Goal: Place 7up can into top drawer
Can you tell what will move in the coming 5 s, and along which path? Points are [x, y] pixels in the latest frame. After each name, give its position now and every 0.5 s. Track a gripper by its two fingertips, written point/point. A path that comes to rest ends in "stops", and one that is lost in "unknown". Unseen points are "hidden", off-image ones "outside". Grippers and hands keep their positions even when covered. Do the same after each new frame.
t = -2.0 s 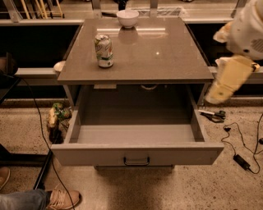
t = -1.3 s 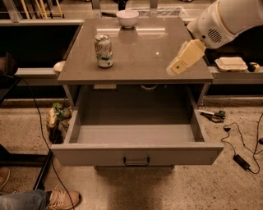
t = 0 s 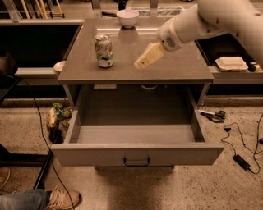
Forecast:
green and white 7up can: [104, 51] [104, 51] [104, 51] [104, 51] [104, 51] [104, 51] [105, 51] [108, 49] [112, 46] [116, 43] [121, 44]
robot gripper: [137, 66]/[157, 32] [125, 61]/[146, 31] [113, 57]/[135, 30] [109, 58]/[130, 31] [100, 61]/[118, 34] [95, 60]/[111, 36] [96, 56]/[106, 40] [99, 51]/[106, 41] [104, 48]/[111, 38] [109, 45]/[116, 34] [113, 47]/[119, 35]

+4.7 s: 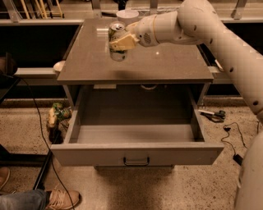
green and white 7up can: [118, 41] [122, 46] [126, 50] [132, 58] [142, 73] [149, 84] [148, 87] [145, 98] [145, 107] [142, 111] [140, 114]
robot gripper: [111, 44]/[117, 33] [114, 49]/[121, 36] [117, 53]/[124, 40] [123, 61]/[130, 48] [132, 75]/[141, 64] [139, 86]/[148, 75] [138, 89]/[147, 78] [136, 101]/[144, 90] [136, 110]/[144, 98] [134, 114]/[141, 103] [132, 117]/[139, 106]

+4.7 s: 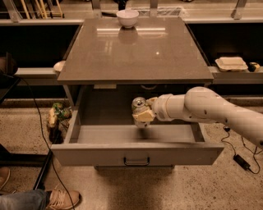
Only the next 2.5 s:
green and white 7up can: [141, 113] [139, 115] [138, 116] [137, 117] stops
robot gripper: [133, 116]/[140, 105] [131, 118]/[138, 106] [130, 119]/[137, 108] [131, 119]/[139, 106] [135, 120]/[150, 100] [138, 120]/[161, 94]

